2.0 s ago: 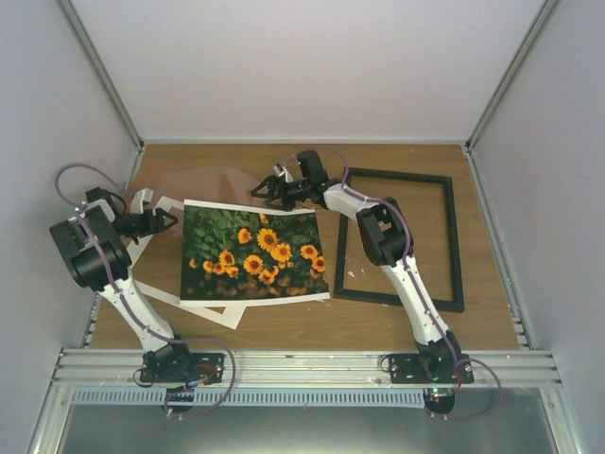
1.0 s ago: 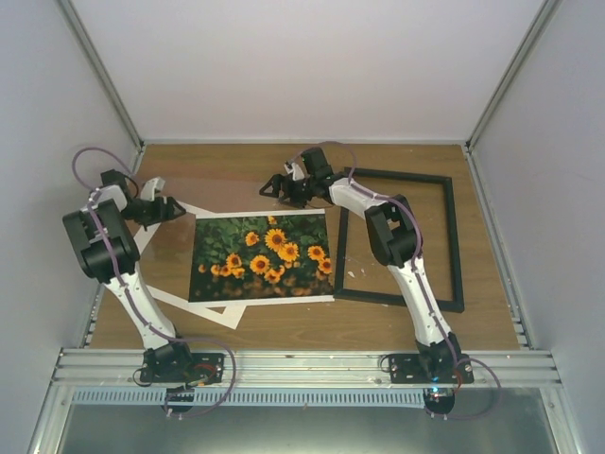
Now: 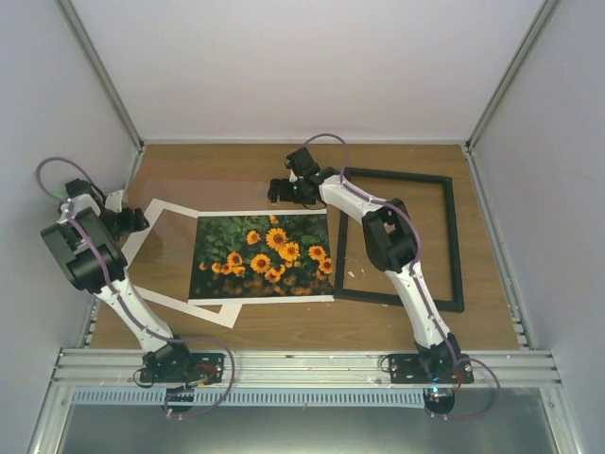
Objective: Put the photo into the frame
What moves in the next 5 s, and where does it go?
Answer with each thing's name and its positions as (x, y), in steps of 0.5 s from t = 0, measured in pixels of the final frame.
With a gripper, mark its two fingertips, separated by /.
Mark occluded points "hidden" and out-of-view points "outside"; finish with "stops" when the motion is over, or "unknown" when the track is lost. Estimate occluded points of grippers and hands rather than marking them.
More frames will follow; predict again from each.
sunflower photo: (262, 256) (268, 254) (273, 252) (275, 253) (280, 260) (284, 262) (286, 264) stops
white mat border: (193, 259) (203, 256) (219, 253) (256, 252) (272, 250) (275, 249) stops
clear plastic sheet: (208, 221) (214, 219) (222, 215) (234, 207) (238, 201) (234, 192) (229, 182) (210, 169) (202, 156) (237, 156) (263, 164)
robot's left gripper: (123, 233)/(148, 225) (128, 240)/(151, 234) (156, 233)/(173, 228) (192, 234)/(200, 224) (207, 231)/(213, 219) (212, 218)/(215, 209) (204, 204)/(206, 197) (183, 183)/(185, 177) (174, 167)/(176, 162) (218, 176)/(221, 175) (250, 192)/(253, 199)
robot's right gripper: (270, 196)/(297, 198) (264, 197)/(292, 199) (260, 198)/(286, 201) (256, 197)/(280, 201) (254, 198)/(277, 201) (253, 197)/(276, 201) (257, 193)/(276, 197) (262, 193)/(277, 197) (298, 168)/(311, 163) (351, 160)/(365, 147) (346, 143)/(350, 114)

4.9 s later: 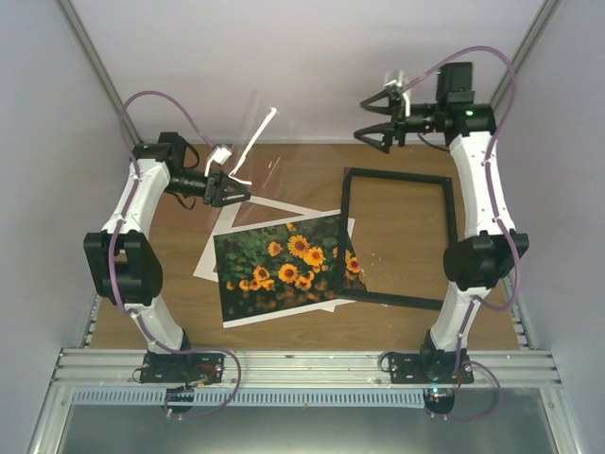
clear plastic sheet: (260, 163) (285, 175) (295, 170) (369, 127) (421, 108) (420, 133) (401, 165) (374, 175) (365, 173) (359, 176) (369, 196)
black picture frame: (399, 237) (399, 237) (399, 237) (399, 237) (399, 237) (394, 237) (373, 234) (367, 233) stops
robot's left gripper: (246, 190)/(250, 196) (269, 206)/(272, 218) (265, 195)/(274, 213) (233, 157)/(260, 168) (326, 210)/(353, 221) (318, 212)/(344, 222) (289, 208)/(317, 218) (287, 172)/(307, 180) (306, 203)/(308, 208) (310, 201)/(310, 204) (328, 207)/(328, 207)
robot's right gripper: (355, 135)/(361, 106) (329, 163)/(328, 144) (327, 161)/(327, 161) (418, 110)/(418, 109) (457, 100)/(458, 100) (447, 123)/(448, 123) (428, 152)/(428, 152) (411, 160)/(411, 160) (402, 160)/(403, 159) (407, 161)/(408, 161) (409, 186)/(412, 186)

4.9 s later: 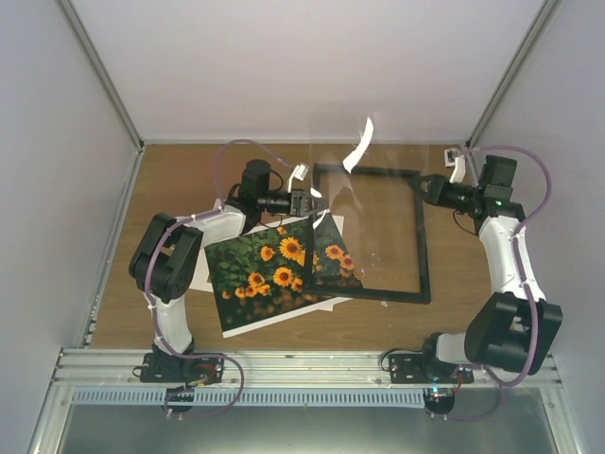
clear plastic sheet: (369, 194) (371, 210) (370, 213) (369, 217) (369, 218) (369, 219) (370, 220) (369, 222) (367, 229) stops
robot's left gripper: (327, 206)/(327, 206) (330, 213)/(330, 213) (334, 215)/(334, 215) (330, 221)/(331, 221) (329, 222)/(330, 222) (329, 223)/(329, 223) (330, 224)/(330, 224) (329, 225)/(330, 226) (321, 226)/(335, 234) (316, 225)/(335, 241) (319, 233)/(330, 247)
robot's right gripper: (409, 182)/(412, 183) (410, 204)/(413, 206) (410, 210)/(410, 210) (407, 218)/(407, 218) (406, 221)/(406, 221) (407, 221)/(407, 221) (408, 224)/(409, 224) (407, 227)/(412, 225) (406, 233)/(419, 228) (412, 237)/(429, 230) (418, 229)/(434, 224)

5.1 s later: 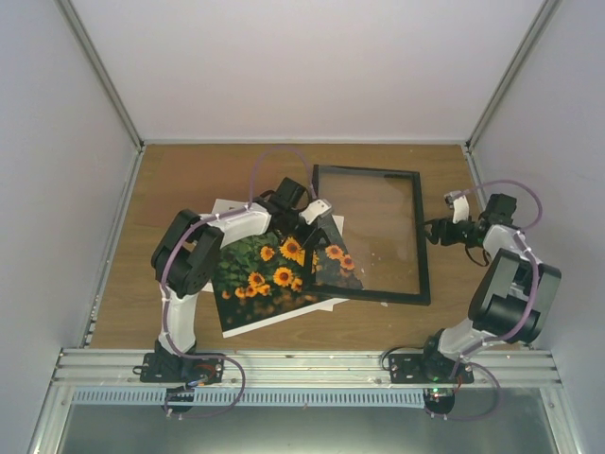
clear plastic sheet: (367, 232) (367, 232) (367, 232) (367, 232) (360, 235) (345, 241) (337, 245) (329, 250) stops
black picture frame: (367, 234) (367, 234) (367, 234) (367, 234) (359, 236) (344, 243) (336, 247) (327, 251) stops
robot's left gripper: (318, 233)/(329, 244) (307, 223)/(326, 238) (297, 180)/(315, 190) (291, 164)/(313, 170) (280, 181)/(302, 189) (269, 178)/(289, 189) (265, 160)/(282, 171) (277, 160)/(292, 174) (288, 169)/(301, 184) (301, 179)/(309, 194) (306, 179)/(316, 195)
robot's right gripper: (419, 226)/(436, 223) (429, 222)/(445, 222) (431, 215)/(445, 218) (425, 197)/(438, 200) (409, 201)/(420, 202) (385, 216)/(393, 214) (379, 223)/(386, 219) (382, 202)/(390, 198) (380, 200)/(388, 197) (379, 202)/(386, 199) (379, 192)/(390, 189)

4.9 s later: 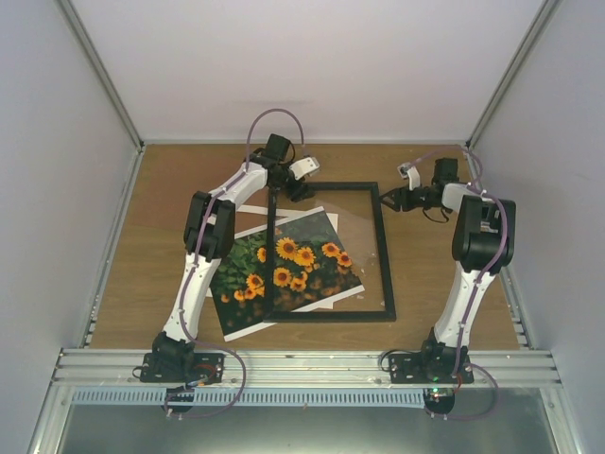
robot's left gripper: (306, 181)/(314, 196) (285, 162)/(300, 173) (274, 170)/(290, 179) (272, 177)/(288, 186) (267, 177)/(283, 185) (295, 163)/(310, 175) (303, 181)/(317, 195) (301, 187)/(313, 203) (286, 177)/(301, 188) (269, 187)/(284, 196) (273, 189)/(288, 200)
robot's right gripper: (379, 199)/(388, 196) (369, 173)/(384, 167) (354, 180)/(370, 173) (360, 190)/(375, 180) (363, 192)/(378, 183) (355, 176)/(370, 167) (356, 192)/(370, 181) (355, 195)/(369, 184) (351, 190)/(365, 179) stops

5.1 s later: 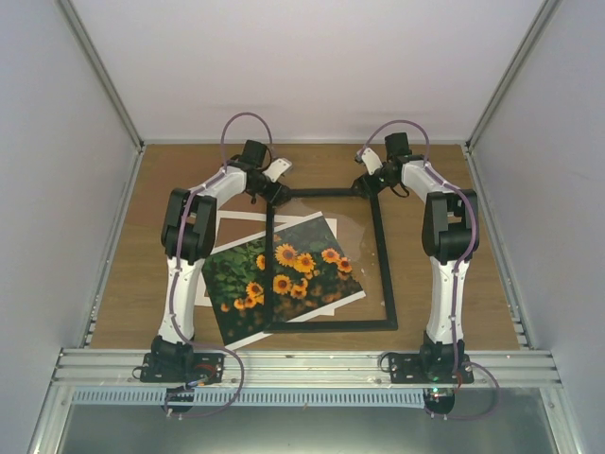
robot's left gripper: (274, 187)/(290, 199) (253, 182)/(270, 192) (252, 195)/(269, 202) (263, 199)/(278, 206) (266, 198)/(284, 207) (261, 188)/(276, 192) (262, 203)/(279, 203) (255, 203)/(274, 202) (252, 202)/(271, 201) (254, 202)/(272, 200) (249, 200)/(270, 195)
robot's right gripper: (352, 190)/(366, 180) (351, 191)/(365, 182) (373, 193)/(387, 189) (374, 199)/(385, 198) (372, 201)/(383, 200) (374, 199)/(384, 197) (367, 179)/(377, 173) (327, 175)/(332, 166) (323, 190)/(325, 181) (321, 196)/(323, 188) (321, 192)/(322, 187)

